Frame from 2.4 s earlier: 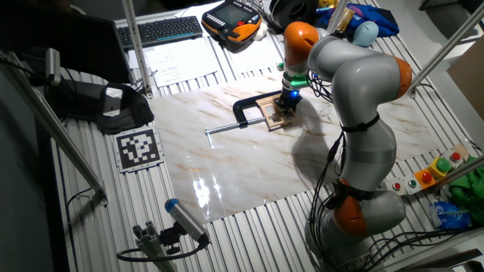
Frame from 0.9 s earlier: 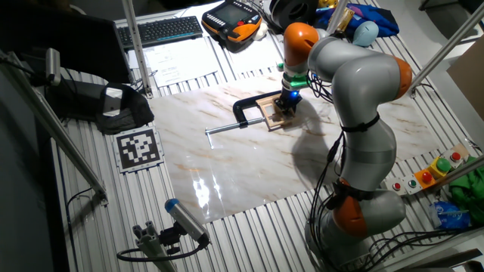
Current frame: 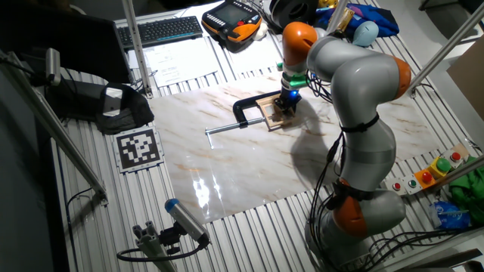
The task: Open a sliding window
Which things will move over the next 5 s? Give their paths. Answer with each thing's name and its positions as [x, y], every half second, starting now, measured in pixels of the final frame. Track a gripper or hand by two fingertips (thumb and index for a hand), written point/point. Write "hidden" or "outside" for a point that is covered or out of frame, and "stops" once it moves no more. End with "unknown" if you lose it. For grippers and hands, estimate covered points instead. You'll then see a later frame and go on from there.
human hand: outside outside outside outside outside outside outside [164, 13]/[162, 20] [182, 12]/[183, 21] stops
gripper: [284, 112]/[284, 112] [287, 110]/[287, 110] [288, 107]/[288, 107] [287, 104]/[287, 104] [288, 101]/[288, 101] stops

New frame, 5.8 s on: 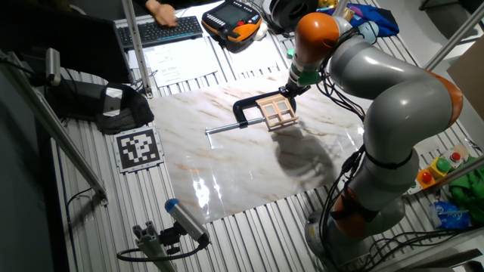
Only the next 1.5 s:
human hand: [175, 17]/[176, 24] [190, 17]/[192, 26] [172, 11]/[168, 18] [164, 13]/[162, 19]

